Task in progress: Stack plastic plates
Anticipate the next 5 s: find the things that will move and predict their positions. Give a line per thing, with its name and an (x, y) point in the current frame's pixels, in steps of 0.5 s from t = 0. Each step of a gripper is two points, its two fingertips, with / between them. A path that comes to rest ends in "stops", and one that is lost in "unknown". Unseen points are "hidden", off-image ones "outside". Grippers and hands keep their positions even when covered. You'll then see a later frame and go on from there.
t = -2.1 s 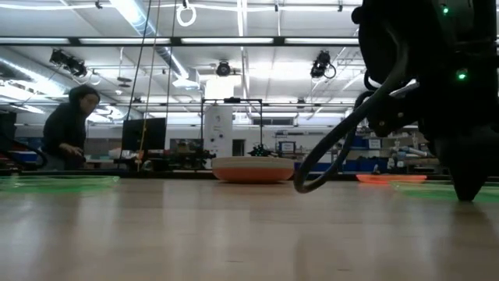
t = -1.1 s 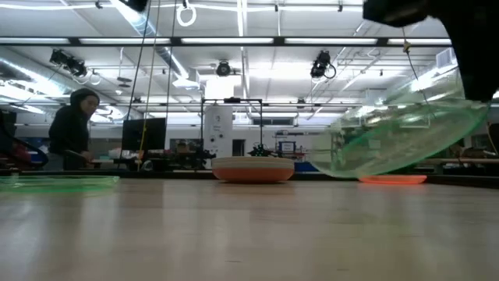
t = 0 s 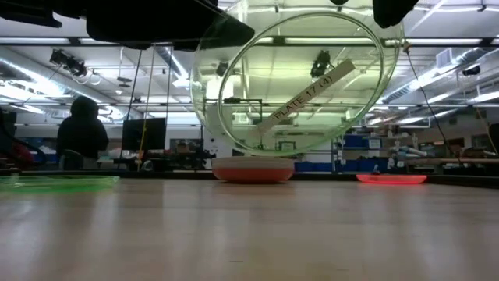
translucent green plastic plate: (298, 69) (318, 66) (300, 53) (267, 52) (233, 56) (123, 111) (72, 136) (65, 146) (65, 156) (64, 165) (63, 176)
robot's left gripper: (249, 35)/(224, 27) (241, 7)/outside (245, 17)/(217, 7) (222, 3)/(220, 3) (199, 32)/(199, 32) (100, 108)/(100, 108) (68, 122)/(68, 122) (68, 145)/(68, 145) (59, 149)/(58, 150) (74, 161)/(73, 162) (85, 156)/(79, 163)
robot's right gripper: (389, 23)/(388, 23) (418, 10)/(417, 11) outside outside outside outside outside outside outside outside outside

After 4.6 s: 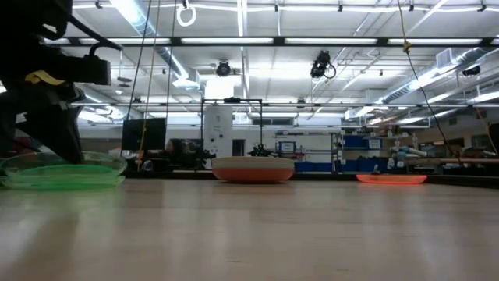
translucent green plastic plate: (64, 167) (63, 179) stops
translucent green plastic plate: hidden hidden hidden hidden hidden hidden hidden hidden hidden (421, 39) (398, 27)
robot's left gripper: (79, 161)/(77, 163) (87, 149)/(81, 156) (125, 83)/(108, 64) outside outside outside outside outside outside outside outside

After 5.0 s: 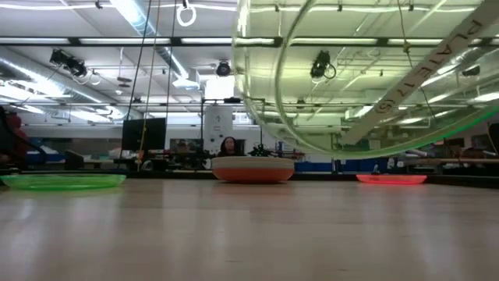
translucent green plastic plate: (398, 27) (371, 13) (356, 7) (353, 20) (221, 66) (109, 113) (68, 148) (73, 159) (67, 164) (69, 171) (71, 178)
robot's left gripper: outside outside outside outside (172, 18)/(171, 19) (70, 87)/(69, 87) (60, 139)/(59, 140) (68, 155)/(67, 156) (66, 145)/(56, 159) (58, 142)/(45, 162) (64, 124)/(58, 141)

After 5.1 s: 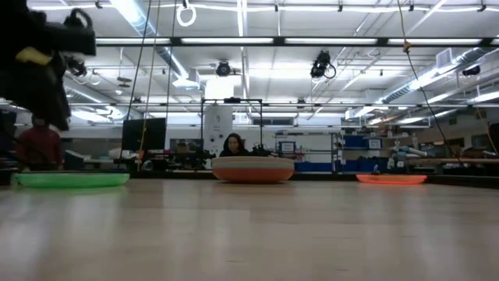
robot's left gripper: (67, 117)/(64, 131) (104, 52)/(104, 39) (186, 38)/(184, 31) (167, 34)/(167, 33) (147, 28)/(147, 27) (135, 26)/(134, 25) (132, 37)/(131, 36) (132, 47)/(132, 46) (132, 54)/(132, 52) (130, 44)/(129, 43) (130, 51)/(129, 50)
robot's right gripper: outside outside outside (238, 34)/(238, 34) (293, 51)/(293, 51) (341, 54)/(341, 54) (375, 32)/(375, 32) (400, 39)/(400, 39) (391, 46)/(391, 48) (393, 36)/(393, 38) (393, 59)/(392, 60)

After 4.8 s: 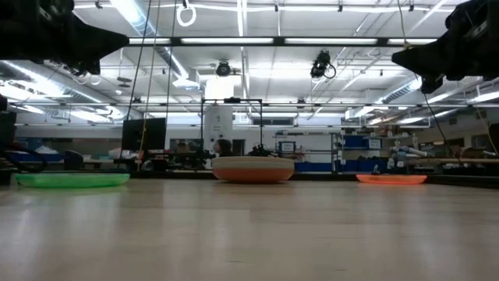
robot's left gripper: (129, 41)/(128, 39) (129, 55)/(129, 54) (127, 72)/(126, 71) stops
robot's right gripper: (393, 58)/(392, 59) (393, 65)/(392, 66) (393, 65)/(392, 66) (408, 52)/(406, 54) (395, 59)/(393, 60) (389, 70)/(387, 71) stops

